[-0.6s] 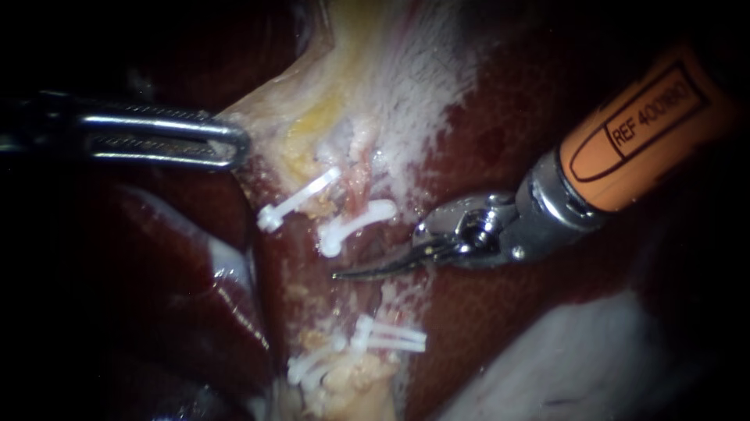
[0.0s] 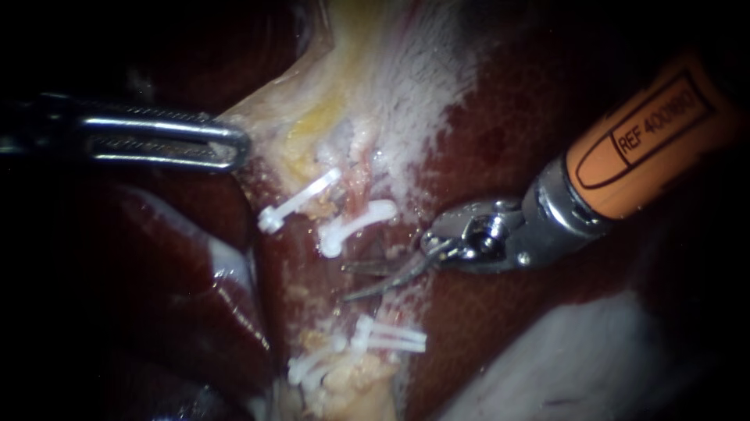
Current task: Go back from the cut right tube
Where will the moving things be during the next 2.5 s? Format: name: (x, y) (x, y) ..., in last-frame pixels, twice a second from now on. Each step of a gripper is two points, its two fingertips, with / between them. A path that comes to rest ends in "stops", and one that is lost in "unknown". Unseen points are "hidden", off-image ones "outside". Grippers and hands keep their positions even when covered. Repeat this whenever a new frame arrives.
pale yellowish gallbladder: (336, 103) (336, 103) (336, 104) (337, 105) (343, 108) (349, 112)
white surgical clip: (298, 201) (298, 201) (298, 202) (299, 202) (314, 210) (346, 220)
white surgical clip: (355, 226) (355, 226) (356, 226) (358, 226) (371, 224) (382, 222)
left gripper: (247, 139)/(245, 156) (247, 140)/(245, 157) (247, 143)/(245, 159) (248, 144)/(246, 160) (262, 152)/(258, 169) (297, 183)/(290, 198)
right gripper: (342, 268)/(345, 298) (356, 269)/(363, 310) (424, 261)/(441, 312) (454, 212)/(469, 277) (461, 204)/(476, 276) (463, 208)/(477, 281)

